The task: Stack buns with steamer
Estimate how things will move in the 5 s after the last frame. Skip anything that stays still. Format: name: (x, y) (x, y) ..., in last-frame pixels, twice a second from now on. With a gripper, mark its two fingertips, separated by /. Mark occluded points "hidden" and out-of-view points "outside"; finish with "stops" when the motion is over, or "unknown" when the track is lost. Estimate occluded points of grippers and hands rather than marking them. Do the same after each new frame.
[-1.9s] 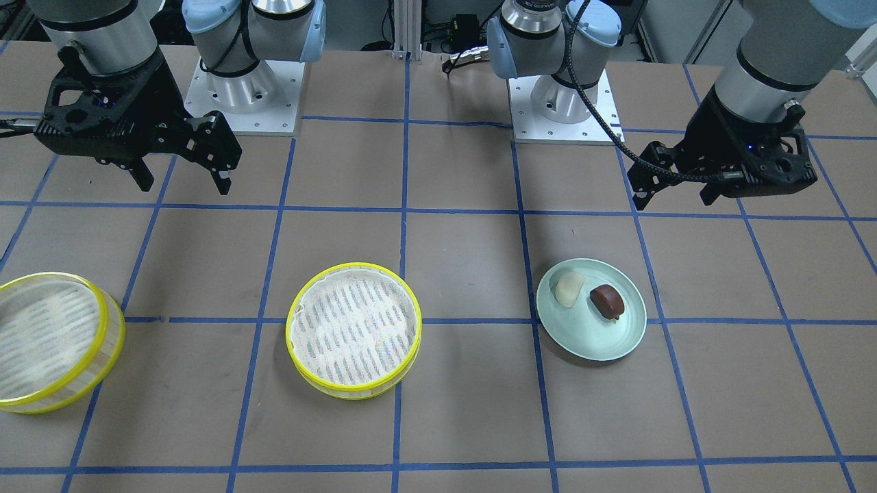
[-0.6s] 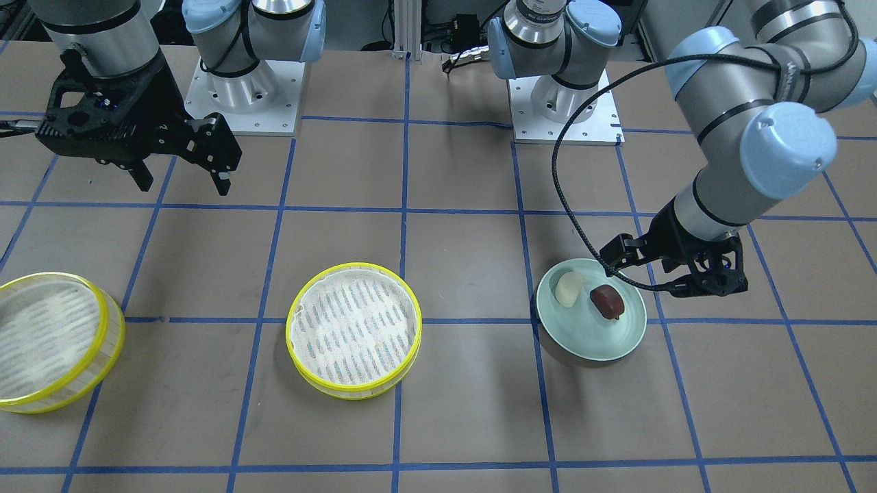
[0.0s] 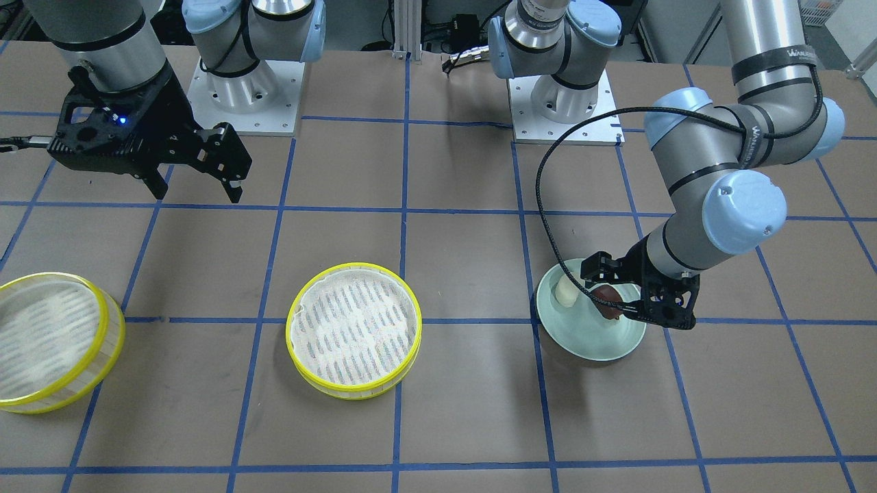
white bun: (567, 288) (567, 288) (567, 288) (567, 288) (567, 288) (567, 288) (543, 297) (514, 306) (414, 317) (400, 320) (394, 321)
yellow steamer tray: (49, 341) (49, 341) (49, 341) (49, 341) (49, 341) (49, 341) (49, 341) (49, 341) (46, 336) (32, 316) (53, 305)
robot's left gripper: (639, 294)/(589, 283) (621, 306)/(574, 289) (606, 298)/(562, 281) (598, 300)/(556, 282) (588, 298)/(556, 284) (575, 293)/(573, 292) (565, 303)/(562, 302) (490, 313)/(488, 313) (412, 313)/(410, 313) (392, 312)/(387, 313) (424, 315)/(379, 322)
robot's right gripper: (235, 197)/(168, 193) (235, 200)/(168, 197) (234, 203)/(166, 199) (192, 213)/(124, 207) (46, 254)/outside outside outside outside outside outside outside

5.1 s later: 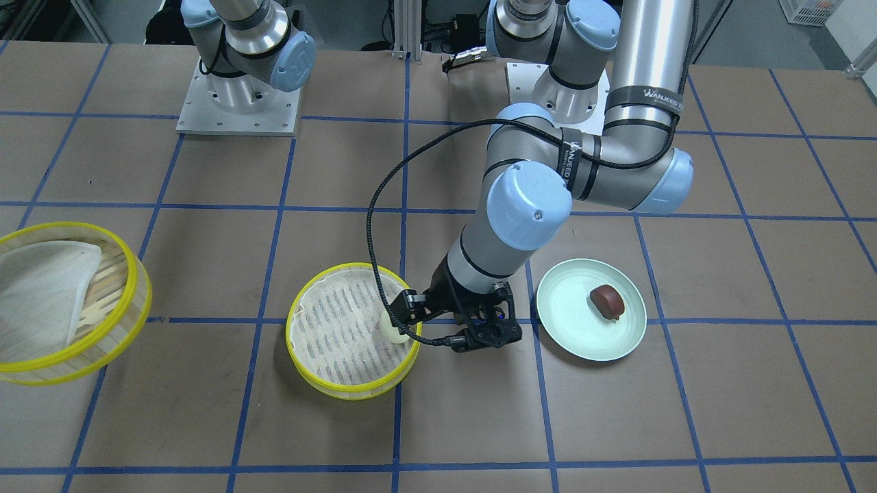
brown bun: (607, 301) (607, 301) (607, 301) (607, 301) (607, 301) (607, 301) (609, 305) (611, 311) (614, 316) (551, 314) (484, 311)
yellow steamer tray: (60, 303) (172, 309) (281, 311) (339, 311) (345, 312) (351, 312) stops
robot's left gripper: (448, 320)/(397, 328) (582, 331)/(528, 343) (658, 325)/(606, 338) (649, 304)/(607, 322) (633, 298)/(595, 319) (627, 303)/(591, 323) (615, 320)/(607, 325) (631, 331)/(626, 334) (625, 336)/(622, 339) (578, 333)/(574, 336) (482, 331)/(479, 335)
robot's right gripper: outside (78, 298)/(73, 297) (235, 289)/(229, 287) (282, 291)/(277, 289) (289, 292)/(284, 291) (291, 290)/(286, 289) (289, 294)/(284, 292) (290, 294)/(285, 292) (294, 293)/(284, 290) (296, 296)/(247, 281) (266, 219)/(207, 202)

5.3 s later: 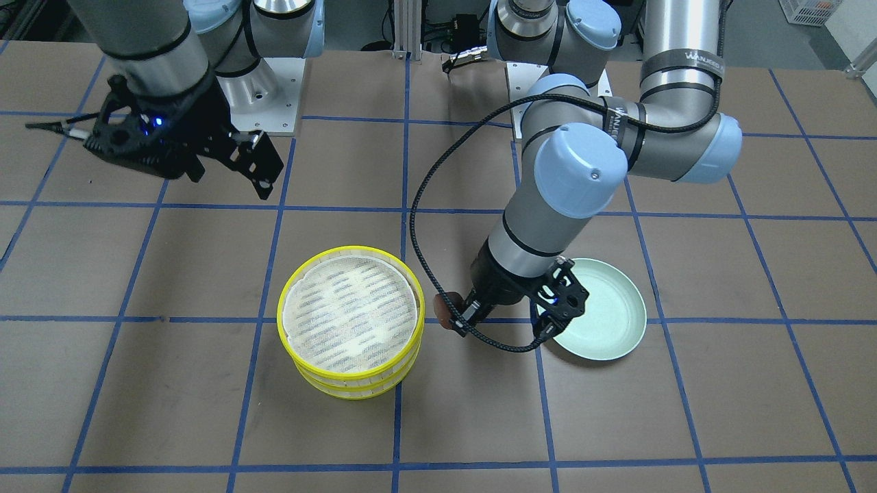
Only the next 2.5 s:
brown bun: (447, 310) (394, 305) (356, 305) (348, 315) (343, 322) (343, 322)
robot's left gripper: (437, 322)/(433, 326) (406, 316)/(400, 322) (426, 303)/(390, 334) (542, 316)/(489, 333) (640, 277)/(578, 284) (652, 231)/(588, 238)
robot's right gripper: (264, 168)/(201, 152) (261, 140)/(190, 133) (249, 148)/(173, 145) (251, 149)/(175, 147) (259, 144)/(183, 147) (259, 140)/(184, 144)

